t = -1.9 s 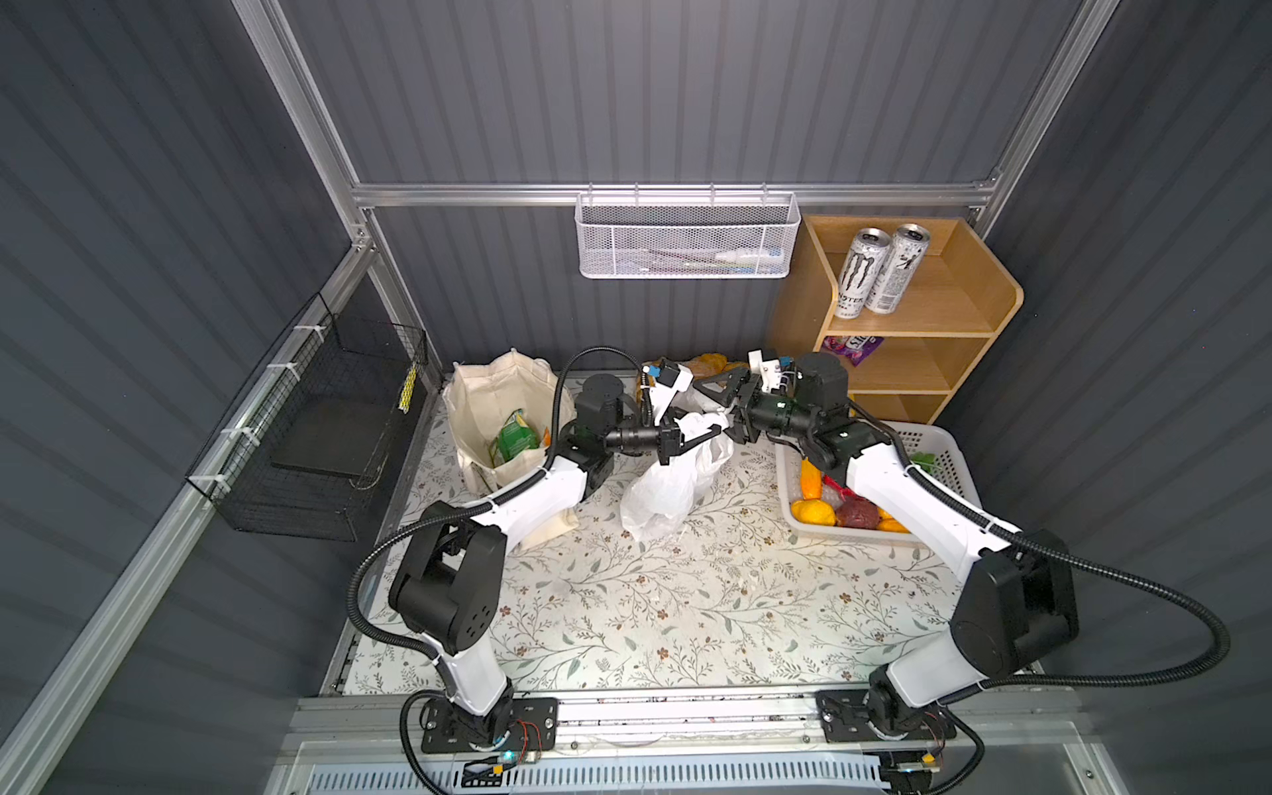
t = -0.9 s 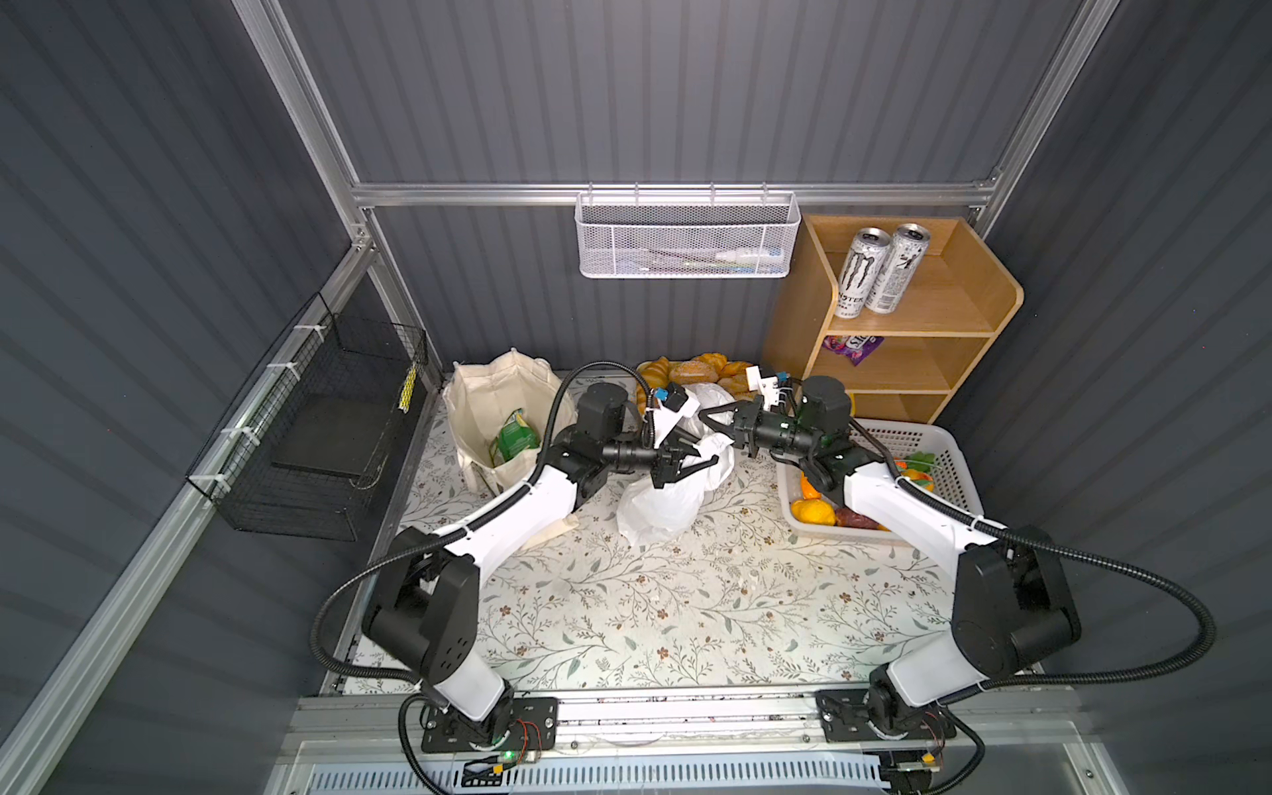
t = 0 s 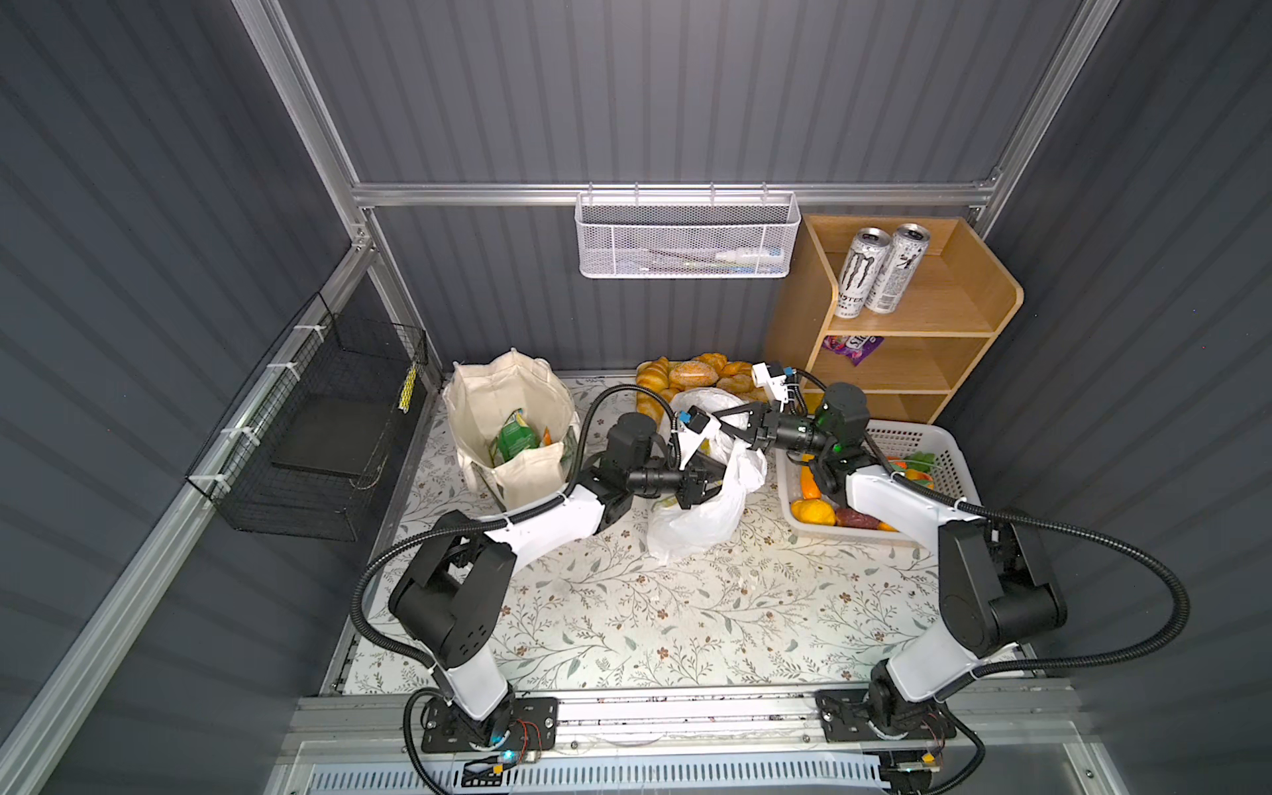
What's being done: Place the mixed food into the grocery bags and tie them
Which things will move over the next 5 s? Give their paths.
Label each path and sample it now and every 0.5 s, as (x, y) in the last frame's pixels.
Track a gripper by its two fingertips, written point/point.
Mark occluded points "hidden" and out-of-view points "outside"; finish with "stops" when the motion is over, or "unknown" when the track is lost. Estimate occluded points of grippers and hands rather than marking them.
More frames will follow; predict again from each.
left gripper: (723, 467)/(719, 487) (715, 465)/(712, 481) (720, 453)/(717, 466) (724, 441)/(723, 452) (724, 436)/(725, 446) (722, 439)/(724, 449) (725, 436)/(727, 445) (725, 429)/(727, 436) stops
right gripper: (713, 413)/(718, 423) (712, 413)/(715, 423) (712, 413)/(716, 423) (713, 413)/(717, 423) (713, 413)/(718, 423) (713, 415)/(718, 423) (715, 414)/(719, 423) (722, 410)/(726, 420) (748, 409)/(753, 430) (752, 438)/(758, 453) (743, 455)/(749, 464)

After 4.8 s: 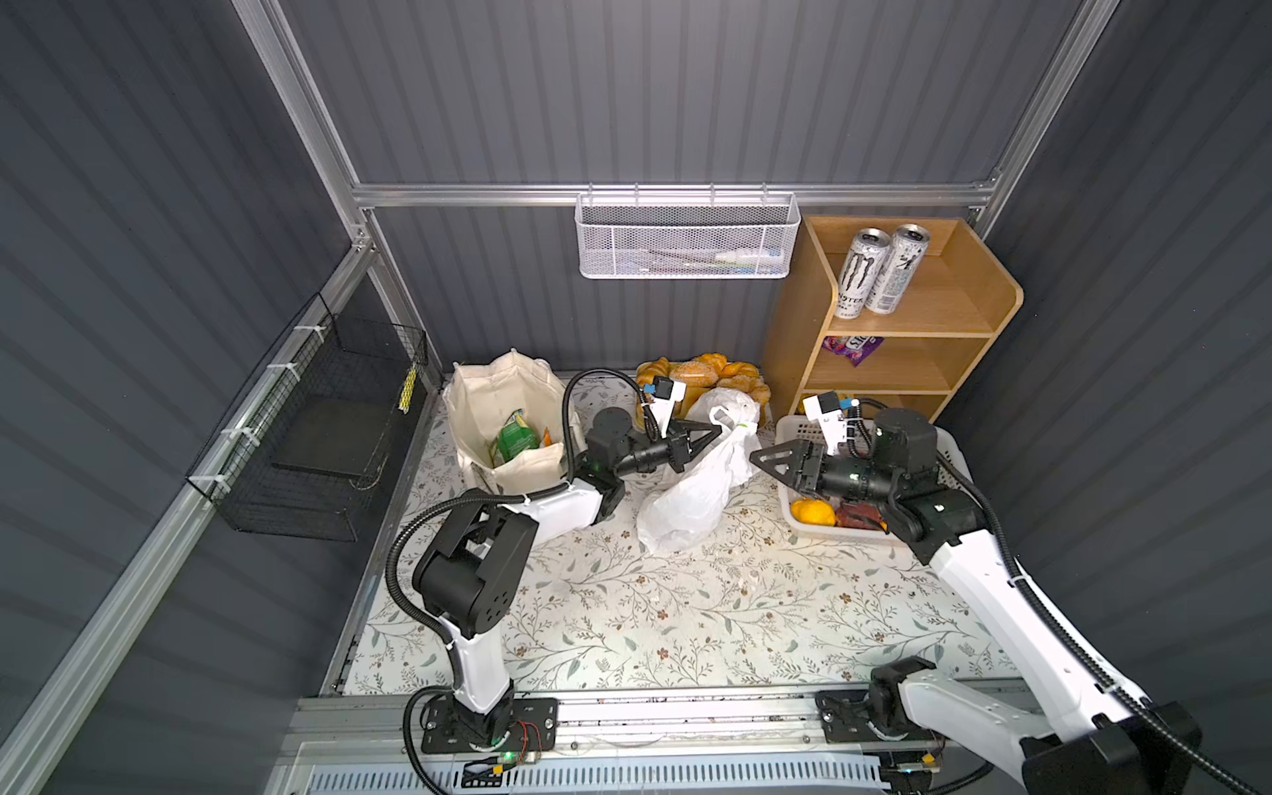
white plastic bag: (698, 477) (698, 477) (705, 475) (722, 475) (730, 473) (722, 458) (745, 462) (729, 465) stops
left gripper: (719, 425)/(719, 431) (718, 425)/(719, 431) (700, 413)/(702, 419) (664, 398)/(667, 404) (644, 396)/(648, 403) (626, 372)/(628, 384) (601, 373)/(598, 395) (656, 376)/(653, 396) (680, 399)/(682, 410) (676, 393)/(678, 402) (667, 387)/(669, 397)
right gripper: (751, 455)/(757, 465) (733, 455)/(739, 464) (749, 456)/(754, 464) (791, 463)/(795, 471) (806, 471)/(810, 479) (797, 465)/(800, 473) (821, 476)/(824, 484) (799, 473)/(803, 481) stops

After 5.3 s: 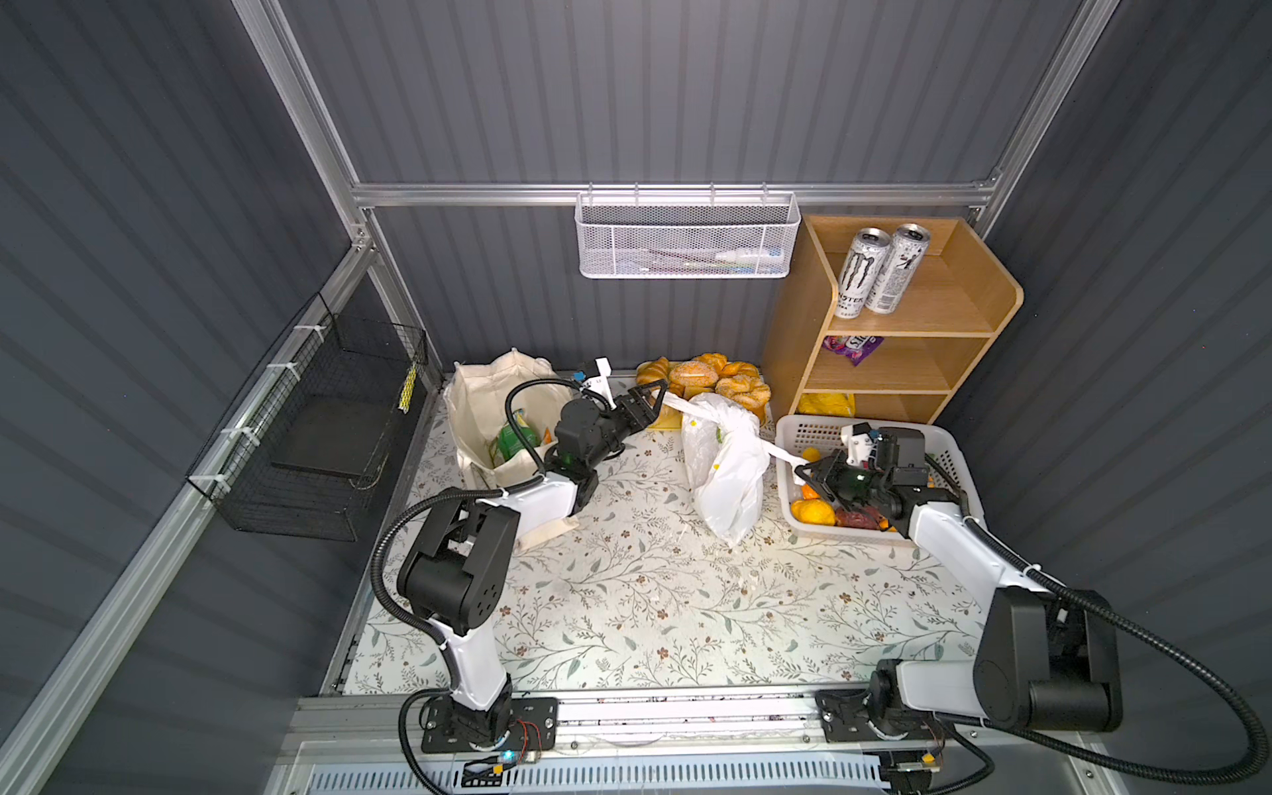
left gripper: (662, 384)/(664, 394) (671, 392)/(674, 400) (677, 393)/(679, 401) (680, 400)/(682, 408) (677, 407)/(678, 415) (667, 391)/(668, 401) (661, 360)/(661, 382) (639, 333)/(639, 363) (592, 312)/(598, 346) (596, 388)/(576, 394) (590, 409)/(566, 411)
right gripper: (795, 467)/(799, 475) (795, 465)/(799, 473) (797, 464)/(801, 472) (809, 466)/(813, 474) (814, 475)/(818, 483) (820, 471)/(825, 480) (827, 458)/(835, 476) (837, 443)/(849, 468) (853, 423)/(869, 455) (813, 425)/(831, 455) (807, 431)/(825, 459)

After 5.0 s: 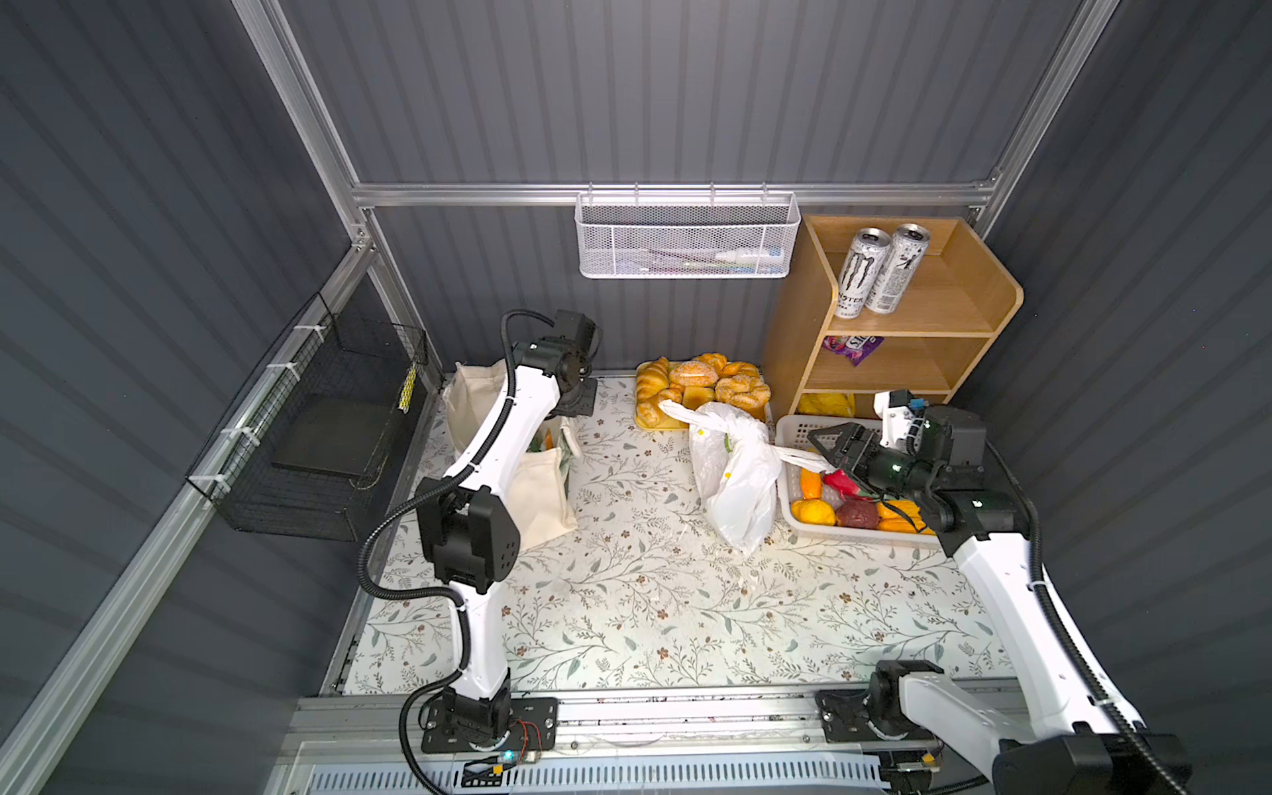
white plastic bag: (737, 473) (737, 473) (737, 473) (737, 473) (739, 475) (741, 461) (743, 445) (670, 360) (621, 378) (592, 406) (590, 429)
beige canvas tote bag: (513, 451) (574, 468) (591, 471) stops
left gripper: (590, 409)/(566, 411) (652, 451)/(631, 450) (681, 408)/(671, 430) (754, 424)/(743, 449) (779, 428)/(764, 449) (781, 419)/(766, 437) (781, 408)/(767, 424) (701, 338)/(693, 365) (660, 350)/(650, 379) (626, 379)/(616, 408) (616, 407)/(606, 433)
right gripper: (807, 431)/(825, 459) (800, 433)/(816, 459) (799, 432)/(816, 459) (815, 439)/(831, 465) (816, 449)/(830, 473) (815, 450)/(830, 474) (815, 448)/(831, 473) (790, 433)/(808, 459) (729, 434)/(752, 457) (674, 435)/(698, 454) (658, 433)/(668, 449)

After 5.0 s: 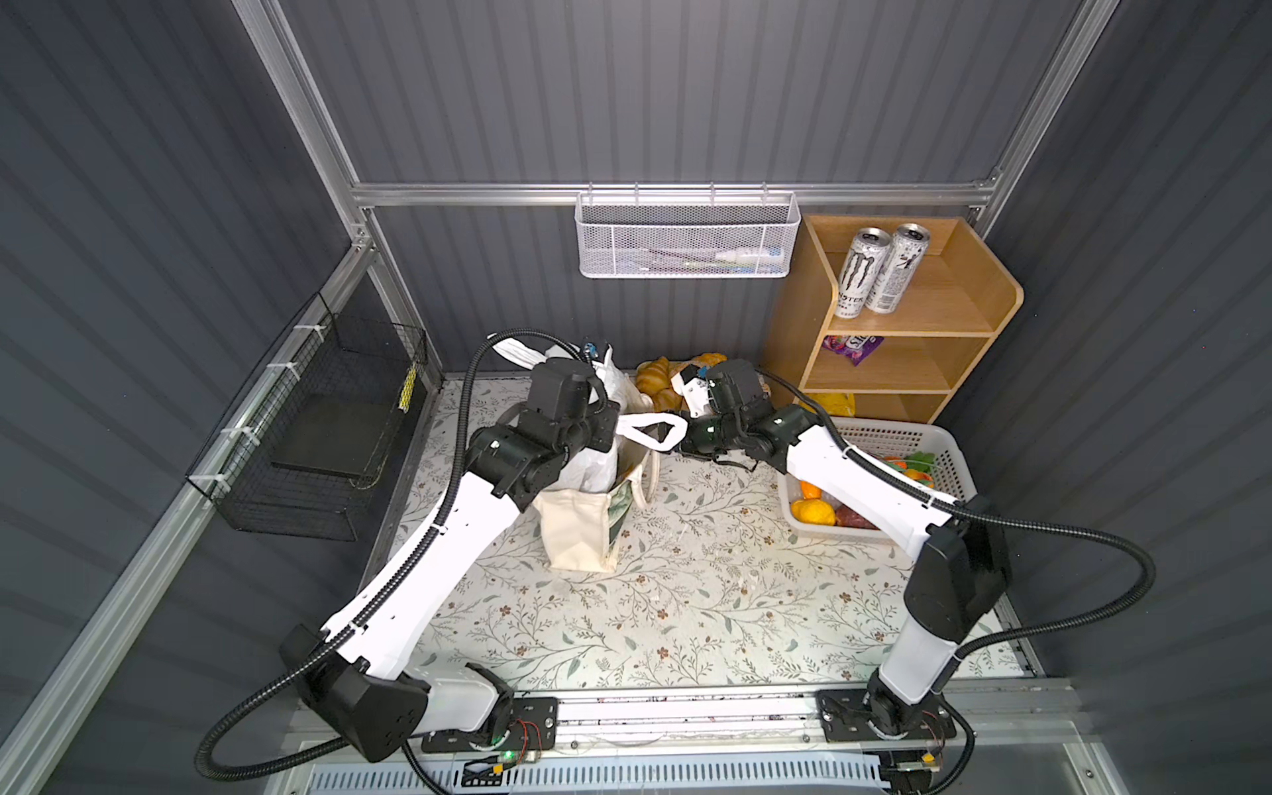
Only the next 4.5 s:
white plastic bag: (590, 429) (594, 433) (592, 455) (592, 451) (591, 446) stops
left gripper: (616, 407)/(606, 433) (614, 419)/(606, 445) (624, 465)/(608, 483) (629, 415)/(619, 439) (601, 380)/(598, 408) (536, 392)/(541, 420) (514, 434)/(518, 461) (526, 475)/(529, 498) (537, 494)/(541, 514) (537, 493)/(541, 513)
right gripper: (658, 433)/(668, 449) (648, 435)/(656, 447) (646, 435)/(654, 445) (645, 435)/(653, 445) (646, 420)/(657, 434) (771, 405)/(776, 428) (868, 432)/(862, 458) (855, 468)/(847, 492) (832, 485)/(826, 507) (835, 479)/(829, 501)

